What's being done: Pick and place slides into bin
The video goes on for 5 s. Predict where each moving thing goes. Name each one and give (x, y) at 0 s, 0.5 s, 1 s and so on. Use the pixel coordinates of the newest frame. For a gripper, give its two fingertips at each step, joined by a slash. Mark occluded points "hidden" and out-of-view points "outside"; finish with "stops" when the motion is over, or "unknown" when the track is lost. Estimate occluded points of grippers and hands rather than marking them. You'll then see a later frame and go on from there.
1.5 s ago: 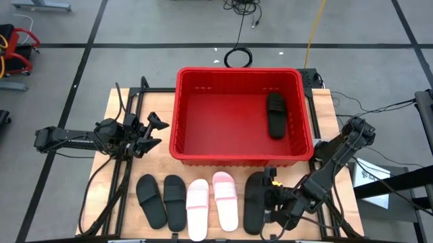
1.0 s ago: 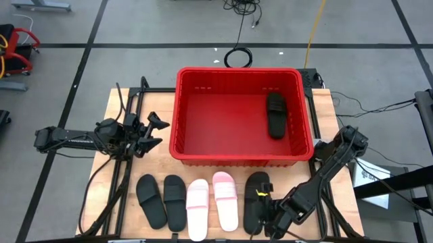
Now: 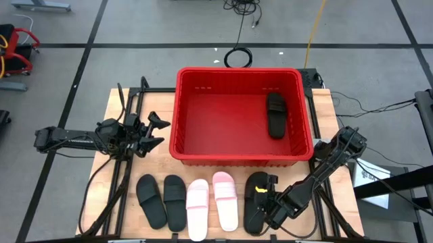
black slide sandal: (255, 203) (254, 201) (253, 200) (252, 205) (251, 210) (250, 200) (251, 189) (256, 171) (259, 137) (261, 103) (258, 95)
left gripper: (171, 124)/(164, 139) (171, 124)/(165, 139) (172, 124)/(166, 139) (172, 124)/(166, 139) (172, 124)/(166, 139) (172, 123)/(166, 138) (172, 124)/(166, 138) (173, 126)/(168, 140) (173, 106)/(171, 119) (172, 86)/(175, 99) (176, 71)/(179, 82)
right gripper: (259, 195)/(257, 205) (258, 195)/(256, 202) (256, 195)/(255, 199) (254, 195)/(254, 199) (252, 195)/(252, 198) (249, 184)/(250, 187) (249, 172)/(250, 174) (257, 153)/(258, 156) (261, 120)/(261, 122) (265, 86)/(265, 89) (262, 80)/(262, 82)

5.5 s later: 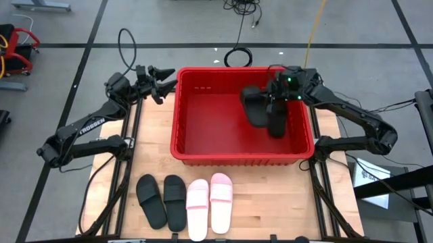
black slide sandal: (255, 107) (257, 108) (258, 110) (258, 110) (258, 111) (258, 111) (257, 113) stops
left gripper: (175, 70)/(178, 81) (176, 70)/(178, 81) (177, 71)/(179, 82) (177, 72)/(179, 84) (178, 72)/(180, 84) (178, 73)/(180, 84) (179, 74)/(181, 85) (179, 74)/(181, 86) (180, 75)/(181, 86) (181, 78)/(182, 89) (186, 92)/(186, 105)
right gripper: (260, 94)/(260, 97) (262, 98)/(262, 100) (263, 101)/(263, 104) (264, 101)/(264, 104) (264, 102)/(264, 105) (264, 102)/(264, 106) (264, 102)/(264, 109) (264, 101)/(264, 110) (266, 98)/(265, 107) (264, 91)/(261, 99) (260, 96)/(257, 105)

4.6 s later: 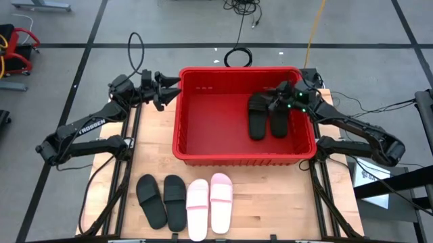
left gripper: (181, 79)/(182, 90) (187, 95)/(187, 108) (193, 111)/(191, 127) (194, 125)/(191, 143) (187, 133)/(183, 154) (182, 139)/(178, 159) stops
right gripper: (264, 90)/(260, 98) (259, 98)/(256, 107) (255, 106)/(251, 116) (249, 122)/(248, 133) (242, 148)/(247, 157) (241, 166)/(246, 175) (240, 177)/(245, 188) (234, 181)/(238, 191) (230, 180)/(233, 191) (223, 186)/(225, 197) (222, 190)/(223, 200)

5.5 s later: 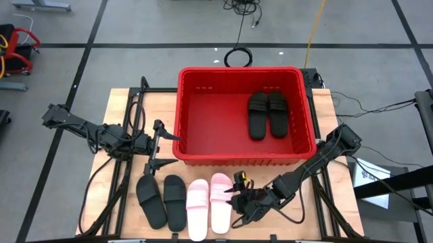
pink slide sandal: (221, 203) (221, 203) (221, 203) (221, 203) (221, 202) (221, 201) (221, 200) (224, 205) (227, 209) (231, 213) (232, 210)
right gripper: (223, 192)/(225, 202) (219, 195)/(222, 205) (217, 196)/(220, 206) (219, 196)/(222, 205) (219, 193)/(222, 202) (220, 193)/(222, 199) (221, 193)/(222, 197) (222, 195)/(223, 199) (224, 198)/(225, 201) stops

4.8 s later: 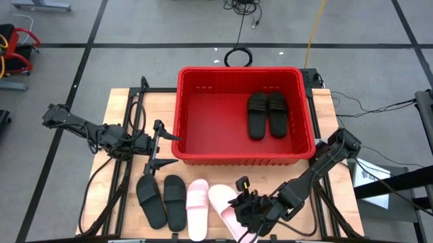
pink slide sandal: (233, 215) (231, 204) (230, 189) (231, 168) (235, 143) (237, 116) (239, 102) (238, 106) (238, 108) stops
left gripper: (182, 139)/(179, 160) (182, 139)/(179, 160) (182, 139)/(179, 160) (181, 137)/(178, 158) (180, 124)/(178, 144) (179, 97)/(179, 116) (179, 77)/(182, 95) (182, 70)/(187, 84) (181, 66)/(187, 80) stops
right gripper: (227, 202)/(229, 205) (226, 190)/(229, 194) (227, 175)/(228, 179) (229, 153)/(231, 157) (234, 127)/(235, 131) (238, 100)/(238, 103) (240, 87)/(240, 90) (239, 94)/(239, 97) (239, 98)/(239, 101) stops

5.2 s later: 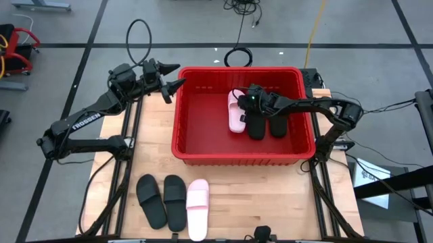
left gripper: (180, 65)/(186, 79) (181, 67)/(187, 80) (181, 67)/(187, 80) (181, 68)/(187, 80) (183, 74)/(188, 89) (183, 89)/(184, 109) (186, 112)/(185, 134) (191, 138)/(190, 159) (192, 160)/(193, 181) (196, 175)/(197, 196) (201, 186)/(203, 206)
right gripper: (239, 101)/(239, 105) (239, 101)/(239, 106) (239, 101)/(239, 109) (242, 100)/(242, 109) (240, 100)/(241, 109) (239, 102)/(241, 111) (236, 114)/(236, 123) (234, 136)/(235, 143) (235, 151)/(238, 160) (236, 154)/(238, 163) (235, 153)/(237, 163)

